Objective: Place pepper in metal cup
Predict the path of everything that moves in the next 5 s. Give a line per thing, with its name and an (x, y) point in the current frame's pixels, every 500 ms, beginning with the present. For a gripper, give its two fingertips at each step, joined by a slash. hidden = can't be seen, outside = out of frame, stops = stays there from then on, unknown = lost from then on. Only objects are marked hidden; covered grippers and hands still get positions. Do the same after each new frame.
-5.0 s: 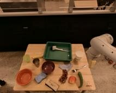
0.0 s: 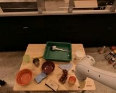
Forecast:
robot's right gripper: (82, 89)/(75, 74) (81, 90)/(73, 75) (80, 91)/(72, 76) (79, 92)/(72, 77) (80, 91)/(72, 77) (83, 89)/(74, 76) (87, 87)/(77, 74) (88, 87)/(78, 75) (89, 88)/(78, 77) (88, 89)/(77, 78) (88, 89)/(77, 78)

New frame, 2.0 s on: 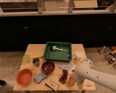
green chili pepper: (81, 80) (81, 80) (81, 80) (81, 80) (81, 80) (81, 80) (81, 80) (80, 79) (80, 77) (80, 76) (79, 75)
robot's right gripper: (80, 91)/(72, 77) (83, 89)/(74, 76) (87, 87)/(77, 74) (88, 87)/(78, 75) (89, 88)/(78, 77) (88, 89)/(77, 78) (88, 89)/(77, 78) (87, 89)/(78, 79) (86, 88)/(79, 80) (84, 86)/(81, 83) (84, 86)/(83, 84)

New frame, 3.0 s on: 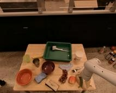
green chili pepper: (81, 80) (80, 79) (80, 77) (80, 76) (79, 75) (79, 74) (78, 72) (78, 71) (78, 70) (77, 69) (77, 67)
robot's right gripper: (88, 89)/(77, 78) (87, 89)/(78, 79) (86, 88)/(79, 80) (84, 86)/(81, 83) (84, 86)/(83, 84) (85, 83)/(84, 82) (85, 81)/(84, 80) (85, 79)/(84, 78) (83, 75)/(82, 74) (80, 73)/(79, 72) (79, 72)/(78, 71)

